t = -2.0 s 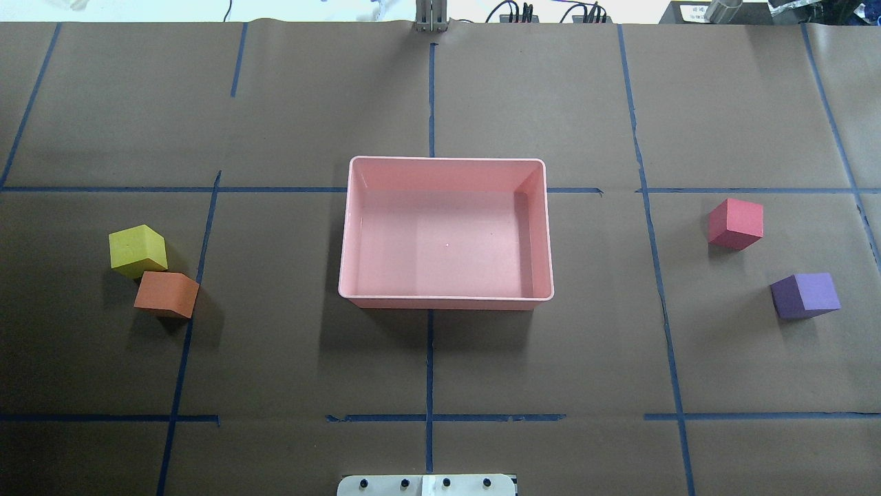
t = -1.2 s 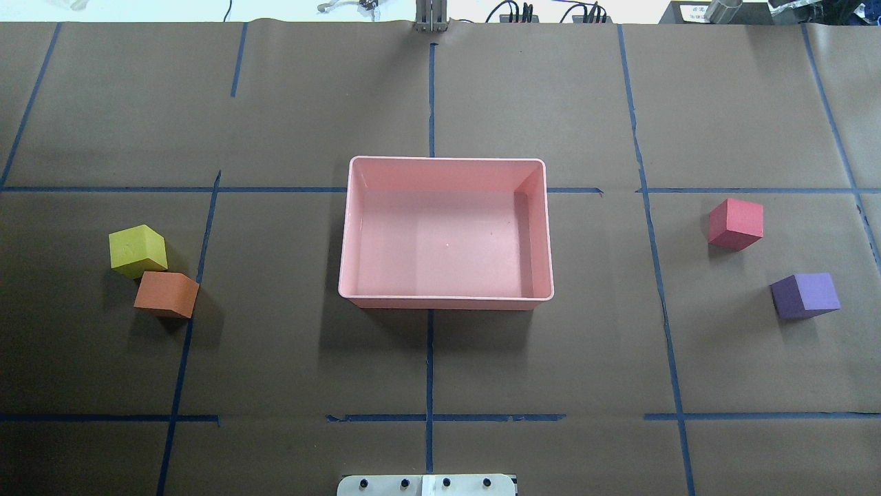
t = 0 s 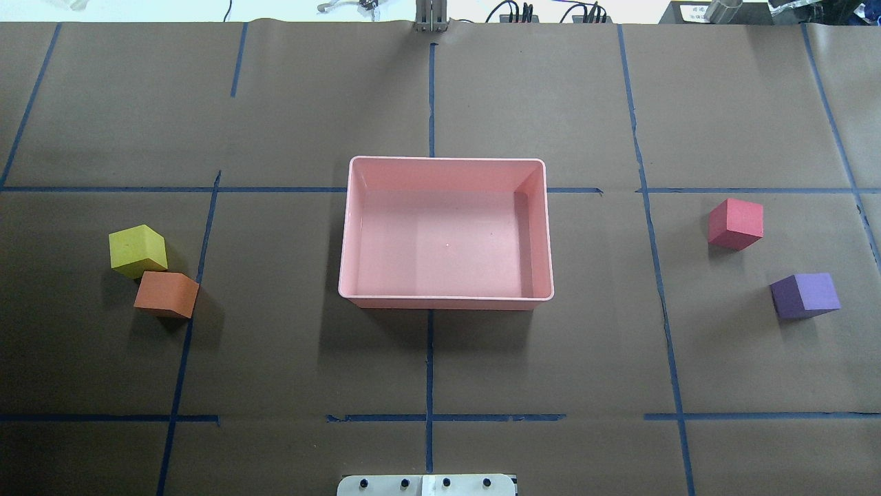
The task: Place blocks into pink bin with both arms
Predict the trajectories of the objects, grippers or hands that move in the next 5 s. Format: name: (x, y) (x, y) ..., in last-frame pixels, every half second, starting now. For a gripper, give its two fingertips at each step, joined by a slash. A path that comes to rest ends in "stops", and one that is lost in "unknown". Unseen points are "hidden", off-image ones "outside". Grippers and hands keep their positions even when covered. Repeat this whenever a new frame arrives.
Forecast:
purple block: (805, 296) (805, 296) (805, 296) (805, 296) (805, 296) (795, 288) (729, 259) (574, 220) (481, 231) (479, 248) (486, 244)
robot's left gripper: outside outside outside outside outside outside outside/(10, 229) (81, 259)/(128, 262) (114, 270)/(161, 275) (124, 277)/(172, 285) (135, 290)/(183, 298)
robot's right gripper: outside outside (824, 273)/(871, 267) (794, 284)/(844, 279) (787, 293)/(836, 288) (773, 280)/(805, 277) (713, 238)/(747, 237) (546, 205)/(582, 214) (455, 220)/(489, 232) (450, 227)/(502, 243) (473, 229)/(525, 246)

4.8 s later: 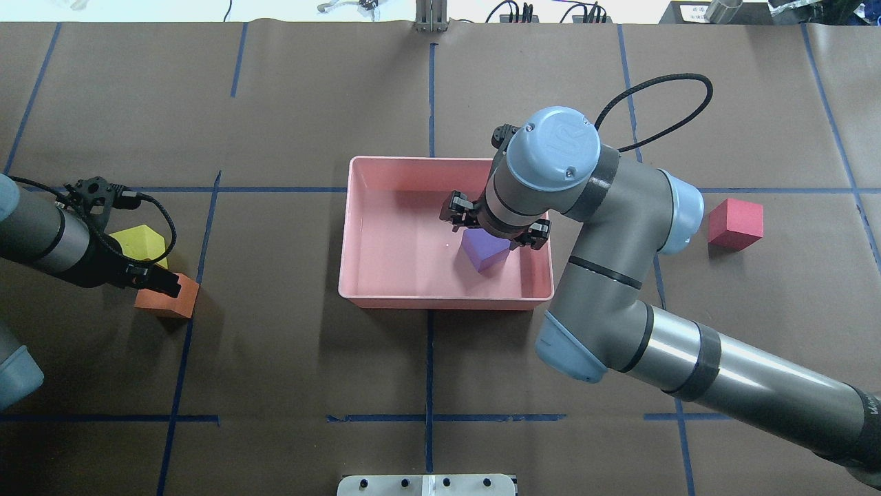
orange block: (167, 295) (168, 295) (181, 289) (242, 264) (355, 220) (369, 226) (379, 230) stops
red block: (735, 223) (735, 223) (735, 223) (735, 223) (735, 223) (735, 223) (735, 223) (735, 223) (735, 223) (692, 203) (591, 191)
robot's left gripper: (130, 286)/(179, 294) (144, 294)/(192, 302) (166, 292)/(197, 297) (246, 256)/(278, 257) (342, 226)/(377, 219) (368, 232)/(415, 224) (372, 234)/(424, 227) (371, 233)/(424, 225) (359, 228)/(413, 219) (284, 227)/(336, 225) (190, 225)/(241, 233)
robot's right gripper: (468, 229)/(520, 246) (494, 214)/(547, 232) (599, 192)/(654, 204) (701, 173)/(759, 173) (735, 177)/(791, 173) (730, 189)/(780, 189) (723, 191)/(773, 199) (718, 204)/(768, 212) (711, 221)/(759, 227) (685, 206)/(717, 212) (546, 163)/(578, 180)

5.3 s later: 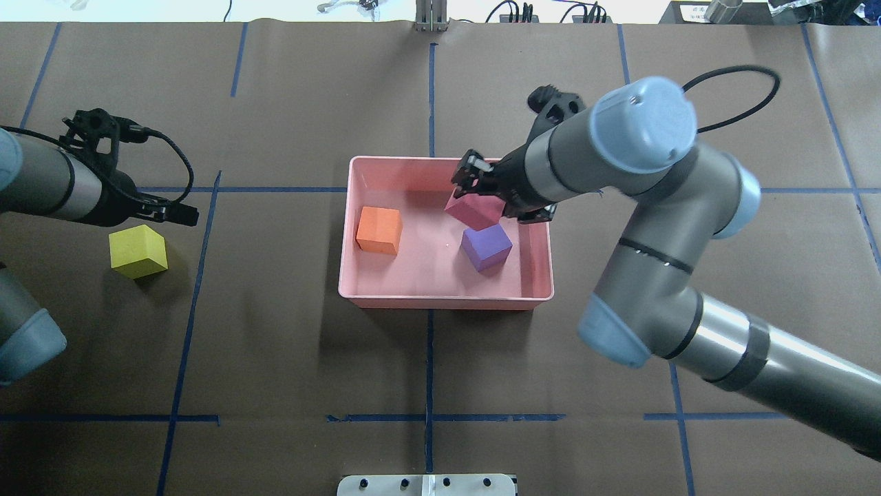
red block: (475, 207) (445, 241) (443, 249) stops
yellow block: (138, 251) (138, 251) (138, 251) (138, 251) (138, 251) (138, 251) (149, 252) (194, 237) (287, 216) (334, 240) (381, 264)
robot's left gripper: (144, 208)/(195, 219) (99, 200)/(150, 209) (74, 224)/(128, 224) (79, 239)/(133, 232) (93, 248)/(146, 237) (109, 244)/(161, 233) (134, 256)/(174, 250) (175, 240)/(204, 235) (294, 219)/(326, 209) (357, 257)/(394, 249) (341, 248)/(398, 236)
robot's right gripper: (462, 192)/(494, 210) (418, 224)/(461, 246) (450, 193)/(499, 221) (561, 161)/(608, 190) (584, 165)/(630, 192) (585, 166)/(631, 193) (588, 168)/(634, 195) (598, 166)/(644, 193) (629, 164)/(676, 188) (637, 166)/(684, 189) (640, 165)/(687, 189)

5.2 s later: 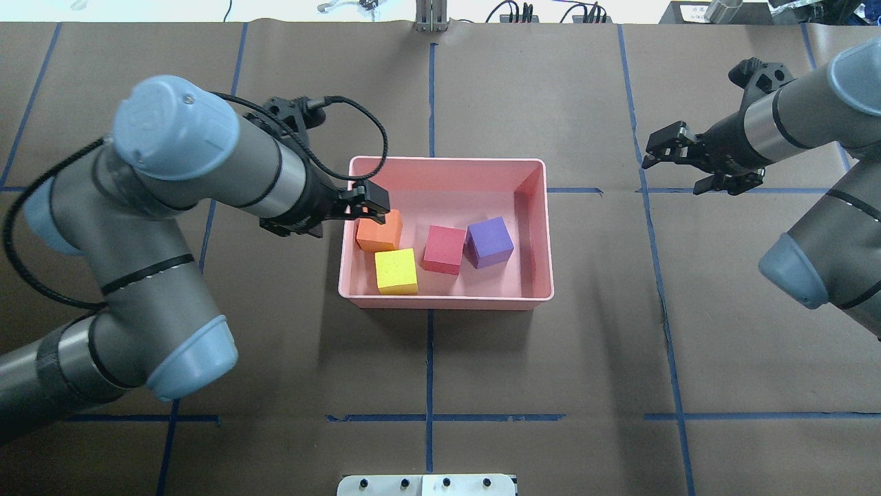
robot's left gripper: (324, 232)/(380, 220) (173, 198)/(229, 204) outside/(35, 205) outside outside outside outside outside stops
robot's right gripper: (647, 163)/(694, 187) (730, 160)/(780, 174) (856, 177)/outside outside outside outside outside outside outside outside outside

